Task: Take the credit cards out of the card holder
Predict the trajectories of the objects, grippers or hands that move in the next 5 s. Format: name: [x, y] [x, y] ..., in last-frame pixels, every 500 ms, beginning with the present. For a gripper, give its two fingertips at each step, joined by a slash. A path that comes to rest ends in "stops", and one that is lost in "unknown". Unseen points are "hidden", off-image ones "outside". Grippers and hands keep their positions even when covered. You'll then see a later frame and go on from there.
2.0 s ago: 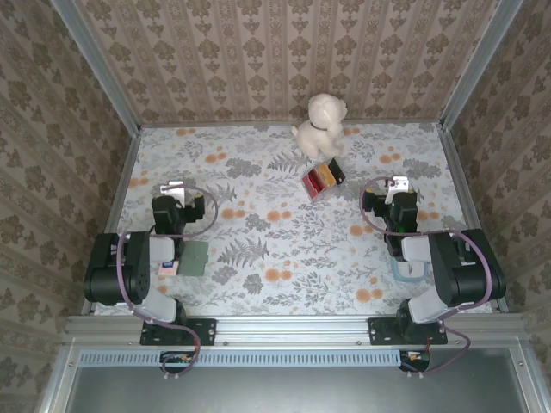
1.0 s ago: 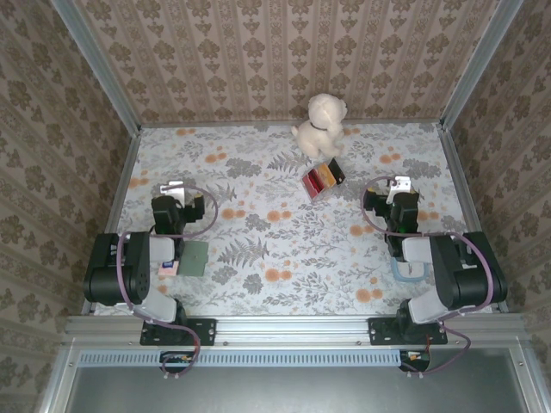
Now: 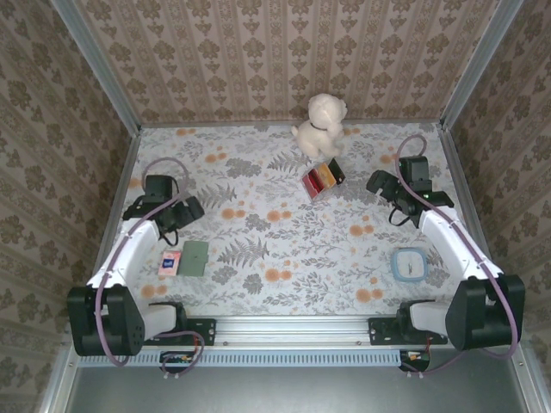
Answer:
green card holder: [194, 258] [195, 258] [233, 245] [252, 238] [255, 237] [261, 238] [269, 242] stops
robot's left gripper: [168, 226]/[195, 211] [189, 258]/[216, 245] [225, 247]/[252, 234] [239, 225]/[264, 212] [231, 240]/[246, 231] [245, 249]/[254, 245] [256, 254]/[266, 249] [254, 248]/[261, 242] [257, 246]/[264, 240] [260, 244]/[265, 240] [261, 241]/[262, 241]
robot's right gripper: [376, 182]/[403, 197] [338, 196]/[365, 209] [332, 195]/[358, 208] [316, 204]/[338, 212] [285, 219]/[304, 223] [281, 220]/[299, 223] [281, 228]/[296, 230] [277, 240]/[285, 240] [277, 241]/[285, 241] [277, 241]/[285, 241] [280, 232]/[290, 232]

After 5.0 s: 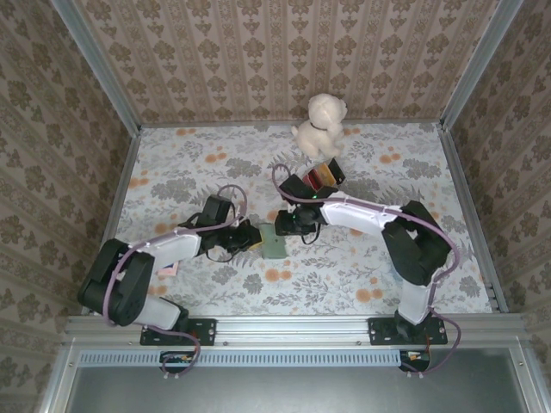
robot's right gripper: [281, 231]/[290, 231] [274, 230]/[282, 230] [270, 240]/[279, 240] [273, 240]/[281, 239] [292, 236]/[299, 237] [268, 240]/[277, 239] [271, 240]/[273, 240] [276, 239]/[277, 239] [293, 239]/[294, 239] [263, 240]/[273, 239] [270, 241]/[274, 241]

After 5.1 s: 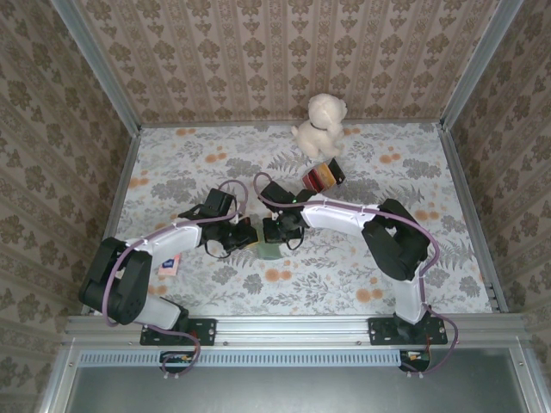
green card holder: [268, 242] [268, 241] [282, 236] [282, 235] [283, 235] [286, 234] [289, 234] [287, 236] [286, 238] stops
robot's left gripper: [257, 241]/[257, 241] [255, 241]/[255, 241] [252, 244]/[256, 242] [260, 240]/[269, 234] [269, 239]/[274, 235] [274, 234]/[274, 234] [280, 233]/[280, 233] [278, 237]/[278, 237] [277, 238]/[277, 238] [277, 239]/[278, 239] [274, 241]/[279, 239]
robot's right gripper: [272, 240]/[273, 240] [275, 239]/[275, 239] [288, 234]/[289, 234] [287, 234]/[288, 234] [286, 235]/[287, 235] [293, 232]/[294, 232] [301, 231]/[301, 231] [315, 231]/[316, 231] [300, 234]/[315, 233] [301, 238]/[308, 237] [300, 236]/[300, 236]

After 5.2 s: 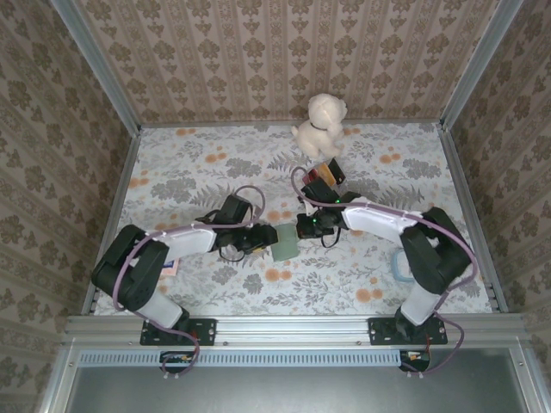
green card holder: [284, 242] [286, 242] [289, 242] [297, 241] [302, 243] [301, 243] [297, 242] [293, 242] [289, 241] [285, 240] [282, 240]
robot's left gripper: [265, 245]/[276, 241] [235, 224]/[259, 215] [244, 231]/[267, 221] [268, 238]/[281, 230] [278, 238]/[288, 233] [282, 243]/[294, 238] [289, 243]/[303, 238] [295, 244]/[308, 240] [296, 237]/[308, 232] [298, 228]/[309, 223] [252, 234]/[264, 226]
robot's right gripper: [301, 233]/[301, 233] [288, 230]/[289, 230] [306, 227]/[307, 227] [332, 234]/[333, 234] [336, 240]/[337, 240] [334, 240]/[335, 240] [332, 240]/[332, 240] [327, 239]/[327, 240] [314, 240]/[314, 240] [316, 224]/[330, 226] [289, 234]/[303, 233]

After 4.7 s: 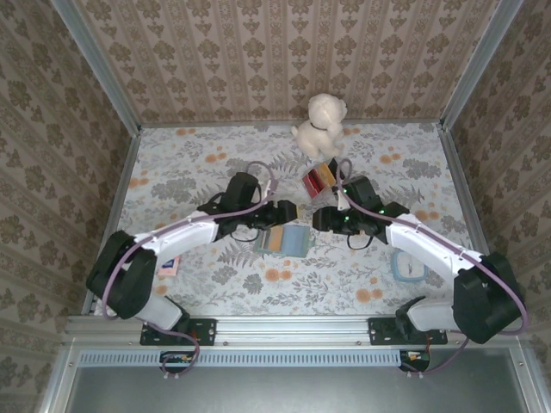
robot's left gripper: [285, 220]/[298, 215] [254, 236]/[265, 229] [262, 236]/[272, 231] [261, 239]/[272, 234] [262, 240]/[274, 236] [260, 243]/[269, 240] [259, 242]/[269, 239] [260, 242]/[269, 239] stops
robot's right gripper: [314, 222]/[329, 224] [284, 241]/[298, 240] stops

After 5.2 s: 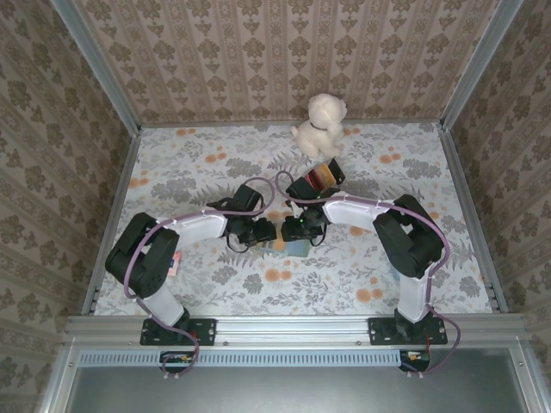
robot's left gripper: [266, 241]/[274, 238] [269, 241]/[276, 238] [277, 237]/[283, 234] [283, 237]/[289, 235] [288, 235]/[297, 231] [282, 238]/[289, 235] [283, 240]/[290, 237] [283, 240]/[289, 237] [284, 239]/[288, 237] [283, 238]/[283, 238] [269, 239]/[269, 239]
robot's right gripper: [287, 239]/[297, 238] [287, 238]/[298, 237] [289, 238]/[299, 237] [304, 231]/[318, 232] [314, 228]/[326, 230] [295, 238]/[301, 238] stops

